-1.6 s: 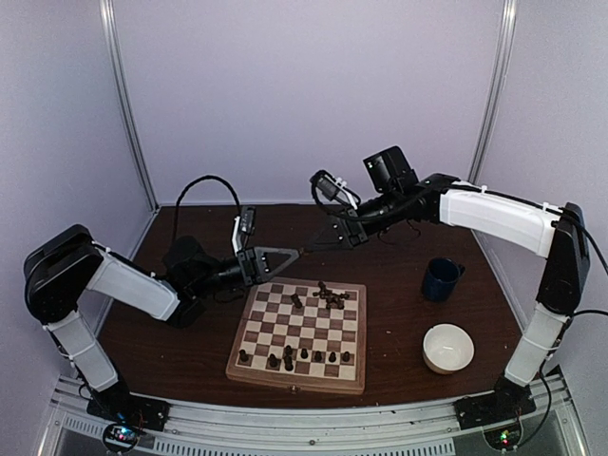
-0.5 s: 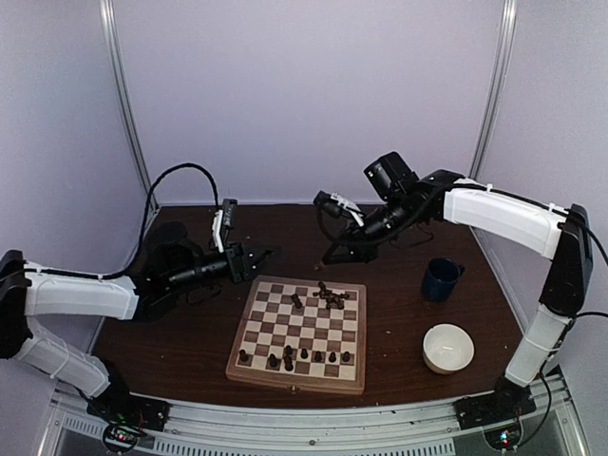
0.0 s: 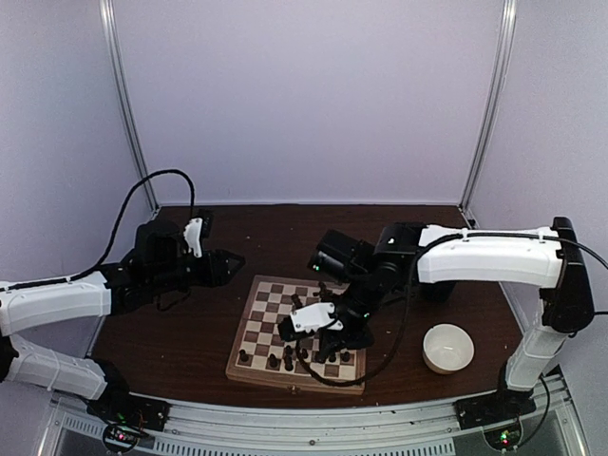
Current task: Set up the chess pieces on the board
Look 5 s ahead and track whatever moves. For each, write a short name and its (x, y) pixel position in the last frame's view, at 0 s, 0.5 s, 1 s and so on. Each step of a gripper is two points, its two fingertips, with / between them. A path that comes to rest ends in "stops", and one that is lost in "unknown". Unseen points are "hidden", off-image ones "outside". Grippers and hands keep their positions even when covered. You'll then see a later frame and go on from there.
dark chess piece: (296, 300) hidden hidden hidden (296, 300) (296, 300) (296, 300) (292, 301) hidden hidden (284, 304)
left gripper: (242, 264)/(245, 258) (242, 266)/(245, 261) (241, 268)/(244, 263) (241, 269)/(244, 264) (242, 273)/(245, 269) (242, 277)/(245, 273) (241, 281)/(244, 277) (241, 285)/(244, 280) (236, 289)/(239, 284) stops
right gripper: (323, 360)/(318, 357) (330, 369)/(324, 367) (334, 374)/(328, 372) (334, 371)/(326, 369) (328, 360)/(318, 358) (318, 335)/(309, 333) (308, 310)/(299, 308) (299, 301)/(291, 298) (290, 307)/(283, 303) (283, 310)/(277, 307) (287, 306)/(281, 303)

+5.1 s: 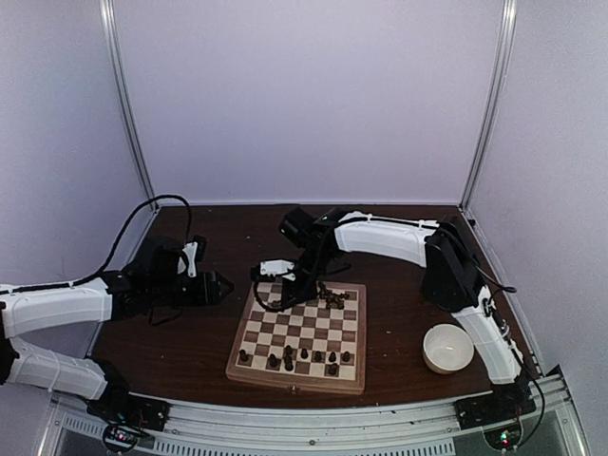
dark chess piece: (284, 304) (287, 294) (287, 290) (285, 289) (284, 287) (269, 315) (254, 344) (254, 356) (257, 356) stops
left gripper: (232, 289)/(235, 284) (251, 288)/(253, 282) (262, 287)/(264, 281) (272, 285)/(273, 280) (281, 284)/(282, 279) (268, 313)/(270, 309) (254, 343)/(258, 339) (252, 358)/(258, 354) (256, 357)/(262, 353) stops
right gripper: (288, 305)/(282, 302) (290, 294)/(285, 291) (290, 292)/(285, 289) (289, 292)/(284, 288) (288, 292)/(283, 288) (329, 283)/(324, 278) (371, 274)/(367, 268) stops

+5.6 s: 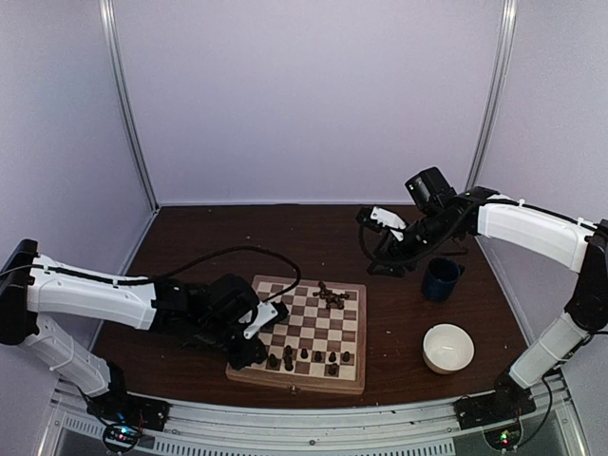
dark chess pawn: (318, 294) (318, 294) (318, 294) (318, 294) (318, 294) (321, 304) (316, 310) (316, 305) (315, 303) (314, 301) (304, 303)
dark chess pawn: (339, 303) (339, 303) (339, 303) (340, 303) (337, 306) (334, 316) (332, 315) (331, 313) stops
left gripper: (257, 361)/(267, 356) (270, 308)/(275, 303) (275, 288)/(279, 283) (277, 291)/(280, 285) (280, 292)/(283, 287) (296, 302)/(298, 296) (298, 293)/(301, 286) (307, 291)/(310, 285) (311, 292)/(314, 286) (313, 294)/(315, 288) (302, 297)/(305, 294)
right gripper: (371, 275)/(367, 269) (364, 293)/(360, 289) (357, 301)/(352, 297) (348, 300)/(342, 296) (343, 302)/(337, 298) (342, 311)/(336, 307) (339, 308)/(334, 304) (338, 301)/(333, 298) stops

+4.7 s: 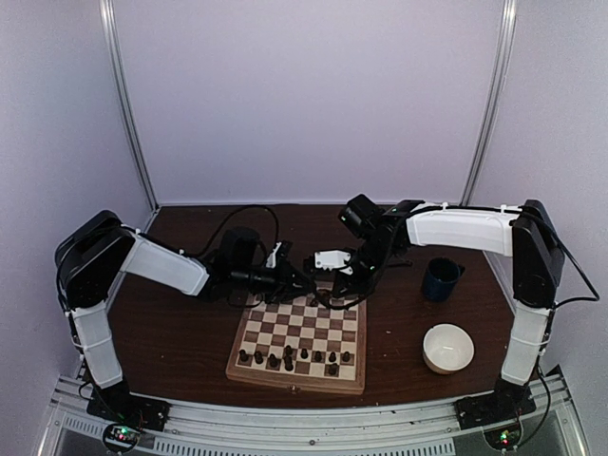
dark chess pawn: (314, 300) (294, 306) (274, 311) (254, 322) (251, 333) (248, 344) stops
left gripper: (313, 294)/(315, 290) (293, 300)/(296, 297) (272, 307)/(276, 305) (251, 319)/(256, 318) (249, 330)/(254, 329) (246, 341)/(252, 340) (246, 344)/(252, 343) (257, 329)/(263, 328) (286, 295)/(289, 289) (304, 296)/(307, 289) (313, 298)/(316, 291)

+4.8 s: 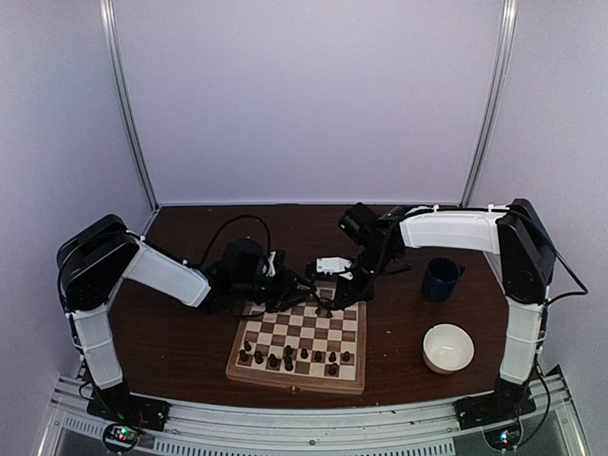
tall dark chess piece: (319, 306) (319, 306) (312, 303) (304, 298) (296, 292) (289, 287) (298, 285) (293, 264) (287, 232) (291, 215) (294, 214)
left gripper: (313, 296)/(315, 289) (314, 299)/(316, 294) (310, 296)/(312, 293) (302, 293)/(304, 289) (294, 289)/(297, 285) (286, 285)/(290, 282) (296, 284)/(299, 281) (290, 260)/(292, 256) (282, 226)/(283, 222) (283, 210)/(283, 205) (287, 211)/(287, 207)
right gripper: (338, 308)/(333, 304) (338, 307)/(333, 303) (338, 307)/(333, 303) (337, 293)/(332, 289) (336, 279)/(331, 274) (335, 266)/(331, 259) (329, 278)/(324, 274) (325, 265)/(322, 260) (310, 249)/(311, 243) (294, 243)/(298, 236) (290, 237)/(295, 229)

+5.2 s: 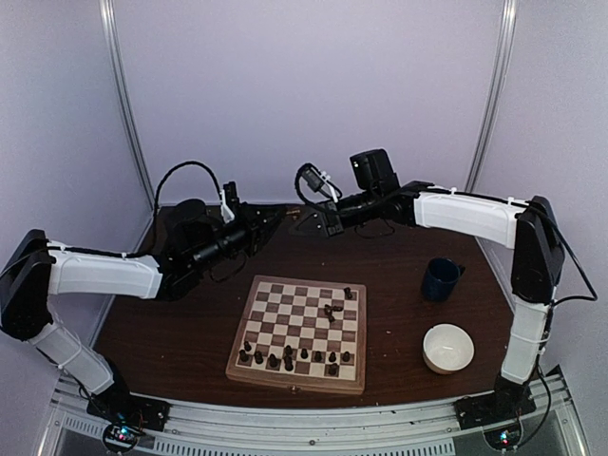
tall dark chess piece: (294, 213) (294, 217) (295, 241) (299, 286) (303, 331) (306, 364) stops
left gripper: (287, 212)/(287, 207) (288, 216)/(289, 211) (294, 237)/(297, 232) (298, 285)/(302, 281) (301, 332)/(306, 330) (303, 367)/(310, 365) stops
right gripper: (290, 235)/(295, 227) (302, 235)/(301, 230) (357, 248)/(355, 243) (361, 248)/(358, 243) (364, 248)/(362, 243) stops

